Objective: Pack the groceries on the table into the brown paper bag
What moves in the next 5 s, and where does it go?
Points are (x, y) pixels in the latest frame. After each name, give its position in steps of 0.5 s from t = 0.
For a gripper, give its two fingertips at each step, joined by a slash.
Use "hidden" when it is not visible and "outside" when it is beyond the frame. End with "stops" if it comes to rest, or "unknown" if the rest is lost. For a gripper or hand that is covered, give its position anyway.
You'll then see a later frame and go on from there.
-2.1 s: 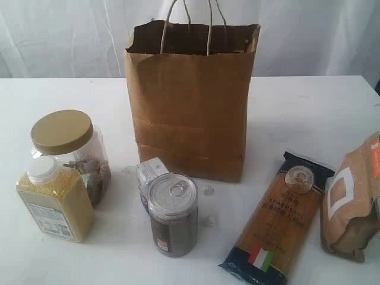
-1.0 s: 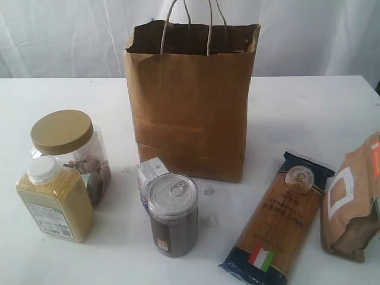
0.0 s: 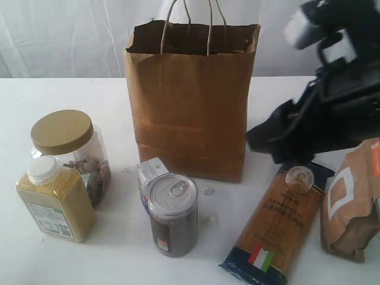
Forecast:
dark can with silver pull-tab lid: (173, 215) (175, 213) (177, 211) (178, 208) (178, 204) (178, 186) (218, 113) (254, 45) (232, 50) (222, 53) (218, 55)
brown paper bag with handles: (191, 100) (191, 100) (191, 100) (191, 100) (191, 100) (191, 100) (191, 100) (191, 100) (190, 101) (188, 101) (184, 101)
robot's right gripper: (244, 144)/(277, 123) (165, 197)/(200, 164) (164, 214)/(191, 174) (166, 218)/(190, 167) (168, 223)/(188, 178) (161, 219)/(182, 181) (198, 127)/(237, 90) outside (202, 43)/(240, 22) (206, 43)/(243, 23) (190, 52)/(225, 40)

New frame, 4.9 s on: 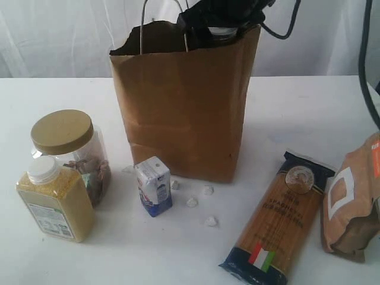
dark can with silver pull-tab lid: (218, 56) (217, 51) (215, 60) (211, 73) (209, 81) hidden hidden hidden hidden hidden hidden
brown paper bag with handles: (185, 101) (180, 103) stops
small white lump: (208, 190) (204, 192) (204, 192) (204, 193) (204, 194) (200, 215) (199, 221) stops
robot's right gripper: (191, 50)/(226, 38) (191, 44)/(226, 32) (188, 54)/(222, 42) (182, 63)/(216, 53) (185, 80)/(218, 67) (179, 85)/(217, 69) (184, 58)/(221, 43) outside outside (365, 179)/(365, 179) (376, 122)/(376, 122)

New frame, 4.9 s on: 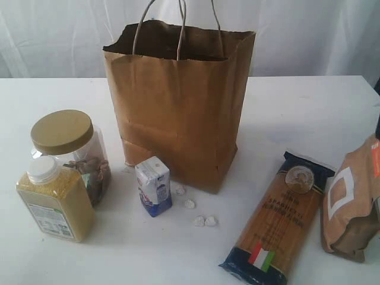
robot's left gripper: outside outside outside outside outside outside outside outside (24, 105)/(78, 102) (43, 105)/(92, 111) (41, 112)/(91, 121)
robot's right gripper: (376, 124)/(376, 124) (345, 193)/(345, 193) (375, 219)/(375, 219) outside stops

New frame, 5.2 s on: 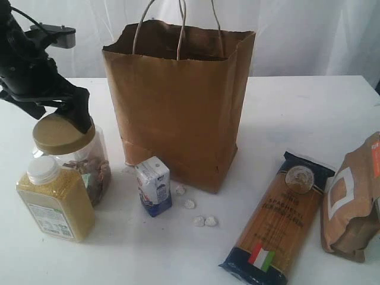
clear jar with gold lid: (73, 160) (75, 160) (71, 160) (71, 160) (71, 160) (71, 160) (71, 160) (71, 160) (54, 99) (77, 0) (122, 0)
robot's left gripper: (42, 117)/(93, 125) (48, 121)/(99, 126) (39, 110)/(91, 118) (36, 116)/(88, 124) (33, 113)/(86, 128) (36, 119)/(89, 132) (36, 123)/(90, 135) (40, 136)/(94, 147) (24, 105)/(77, 122) outside outside

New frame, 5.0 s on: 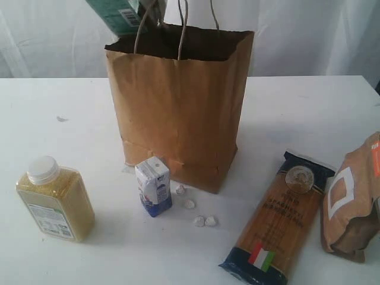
clear jar with gold lid: (122, 0) (156, 13) (154, 40) (152, 66) (151, 81) (150, 88) (152, 87) (153, 86) hidden hidden hidden
robot's left gripper: outside outside (119, 7)/(170, 14) (133, 48)/(178, 56) (135, 55)/(179, 64) (137, 67)/(180, 76) (137, 62)/(180, 71) (138, 62)/(184, 68) (142, 50)/(188, 56) (131, 10)/(163, 12) outside

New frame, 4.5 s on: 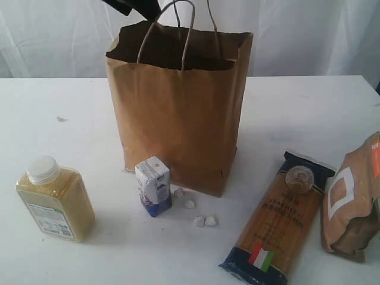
robot's left gripper: (131, 10)/(163, 12) outside outside outside outside outside outside outside outside outside/(19, 166) (37, 139)/(51, 192)

